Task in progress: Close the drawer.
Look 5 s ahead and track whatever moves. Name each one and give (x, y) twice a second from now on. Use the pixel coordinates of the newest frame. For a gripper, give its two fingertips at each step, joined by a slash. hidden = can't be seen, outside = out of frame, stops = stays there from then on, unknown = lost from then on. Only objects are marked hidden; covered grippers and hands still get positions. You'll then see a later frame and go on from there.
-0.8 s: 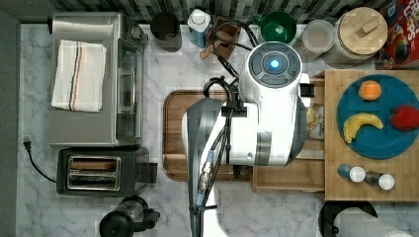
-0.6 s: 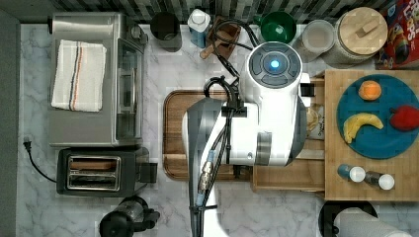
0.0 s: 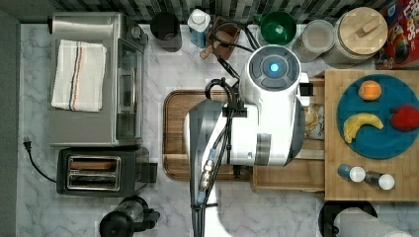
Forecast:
wooden drawer with black handle: (293, 134) (293, 134) (293, 134) (293, 134) (293, 134) (295, 134) (299, 134) (305, 134) (321, 134) (342, 134) (356, 134)
gripper: (258, 110)/(250, 104) (255, 125)/(230, 110) (237, 130)/(209, 116) (209, 122)/(191, 116) (202, 118)/(196, 118) (215, 133)/(210, 132) (228, 138)/(223, 138) (248, 131)/(243, 132) (264, 131)/(259, 131) (289, 127)/(284, 128) (306, 127)/(301, 127)

